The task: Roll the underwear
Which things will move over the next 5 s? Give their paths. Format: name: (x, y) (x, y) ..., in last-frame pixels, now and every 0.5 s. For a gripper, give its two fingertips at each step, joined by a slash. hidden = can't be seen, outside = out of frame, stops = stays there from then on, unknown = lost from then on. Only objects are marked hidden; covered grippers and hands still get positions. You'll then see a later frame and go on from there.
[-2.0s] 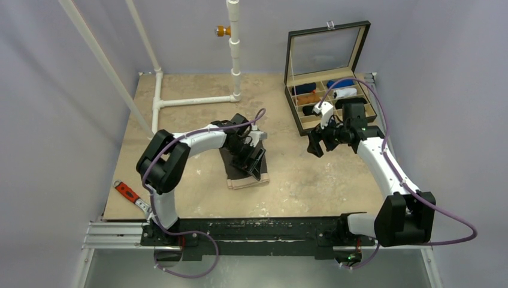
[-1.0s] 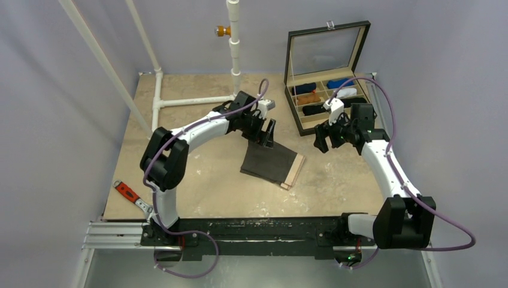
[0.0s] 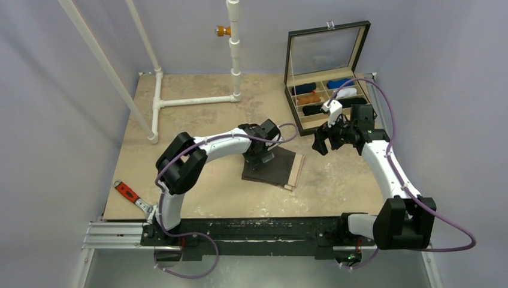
dark underwear with beige waistband: (273, 168) (269, 177) (268, 178) (268, 178) (268, 178) (268, 178) (267, 178) (265, 176) (263, 174) stops
robot's left gripper: (242, 149)/(251, 165) (241, 164)/(248, 182) (238, 154)/(248, 175) (223, 149)/(234, 170) (211, 149)/(223, 168) (211, 149)/(223, 168) (210, 149)/(222, 168) (211, 159)/(220, 178) (230, 174)/(232, 196) (248, 184)/(246, 204) (250, 182)/(248, 202)
robot's right gripper: (313, 146)/(326, 136) (312, 147)/(325, 136) (310, 154)/(321, 142) (296, 182)/(300, 166) (295, 202)/(293, 190) (292, 200)/(292, 192) (291, 195)/(291, 192) (289, 196)/(289, 195) (288, 187)/(288, 187) stops

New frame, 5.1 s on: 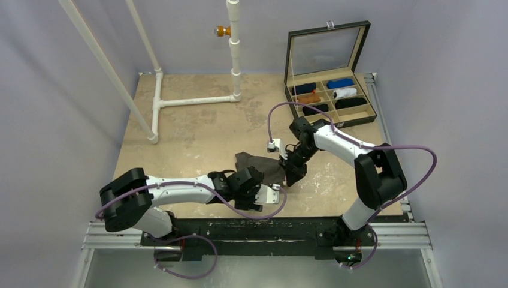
dark underwear with beige waistband: (262, 172) (262, 172) (262, 172) (263, 174) (264, 185) (262, 193) (260, 192) (257, 189) stops
robot's left gripper: (250, 182)/(249, 201) (253, 178)/(253, 197) (251, 179)/(251, 194) (247, 190)/(247, 190) (251, 204)/(251, 204) (252, 195)/(252, 195) (248, 193)/(248, 193) (245, 191)/(245, 191) stops
robot's right gripper: (287, 185)/(287, 184) (287, 185)/(287, 184) (288, 185)/(288, 184) (289, 187)/(289, 186) (295, 193)/(295, 193) (298, 193)/(298, 193) (293, 185)/(293, 184) (287, 173)/(287, 171) (281, 169)/(282, 166) (282, 164)/(283, 161) (284, 173)/(284, 171)

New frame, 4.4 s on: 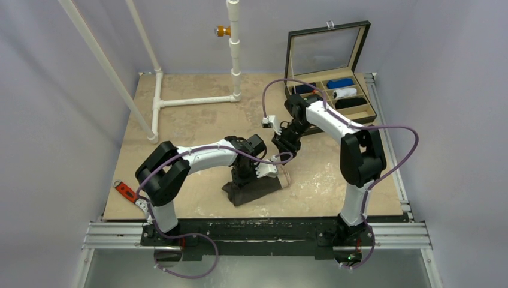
dark underwear with beige waistband: (256, 187) (256, 187) (256, 186) (255, 186) (255, 185) (255, 183) (254, 180) (254, 179) (256, 177) (257, 176) (259, 175)
robot's left gripper: (242, 188)/(242, 188) (242, 188)/(242, 188) (242, 189)/(242, 189) (241, 189)/(241, 189) (242, 185)/(242, 185) (239, 183)/(239, 184) (236, 173)/(241, 188) (235, 161)/(242, 181) (240, 184)/(245, 200) (241, 179)/(247, 192) (242, 175)/(249, 186)
robot's right gripper: (282, 164)/(282, 160) (284, 173)/(284, 171) (282, 181)/(282, 179) stops

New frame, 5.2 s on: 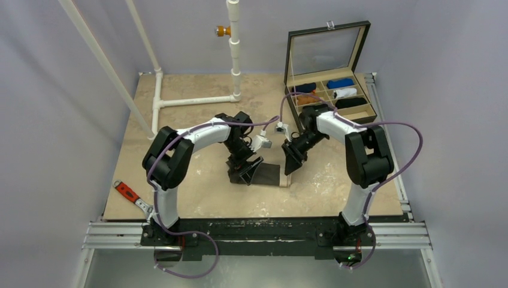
dark underwear with beige waistband: (260, 174) (257, 164) (256, 159) (256, 159) (256, 159) (254, 160) (251, 161) (251, 162) (252, 163) (258, 168) (261, 170)
robot's left gripper: (242, 174)/(250, 184) (245, 154)/(252, 167) (252, 139)/(261, 152) (272, 165)/(278, 175) (279, 171)/(287, 179) (278, 179)/(285, 188) (264, 199)/(267, 213) (260, 181)/(262, 197) (251, 150)/(263, 156) (257, 153)/(269, 160) (265, 160)/(276, 170)
robot's right gripper: (285, 174)/(286, 171) (303, 165)/(304, 163) (309, 167)/(310, 164) stops

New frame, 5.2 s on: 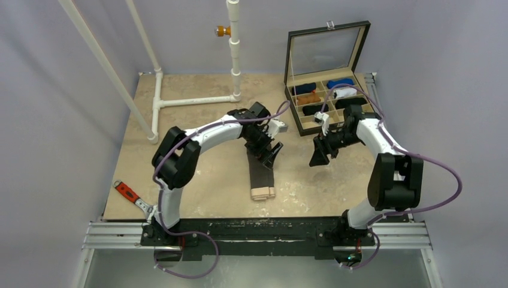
robot's left gripper: (261, 157)/(272, 168) (248, 138)/(259, 156) (227, 144)/(239, 165) (216, 154)/(226, 176) (229, 162)/(235, 185) (231, 157)/(238, 178) (215, 152)/(227, 167) (216, 154)/(228, 169) stops
robot's right gripper: (309, 164)/(313, 157) (311, 154)/(321, 139) (310, 150)/(323, 134) (289, 174)/(293, 152) (279, 176)/(284, 154) (280, 186)/(282, 165) (271, 207)/(264, 189) (270, 201)/(264, 188) (268, 196)/(265, 190) (267, 197)/(267, 197) (264, 187)/(264, 187)

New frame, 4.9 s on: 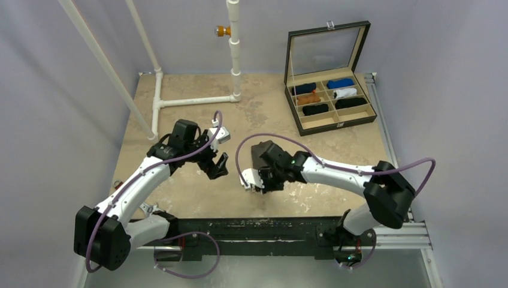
robot's left gripper: (217, 157)/(228, 172) (218, 159)/(227, 177) (245, 175)/(245, 198) (261, 177)/(259, 200) (265, 183)/(264, 195) (265, 189)/(264, 193) (264, 194)/(264, 196) (262, 195)/(262, 196) (263, 192)/(263, 193) (264, 185)/(264, 186) (265, 186)/(265, 186)
robot's right gripper: (265, 190)/(265, 190) (267, 190)/(267, 190) (268, 192)/(268, 192) (267, 192)/(267, 192) (267, 192)/(267, 192) (268, 192)/(268, 192) (269, 191)/(268, 190) (275, 179)/(273, 176) (297, 159)/(297, 155) (300, 163)/(303, 154) (277, 184)/(278, 169)

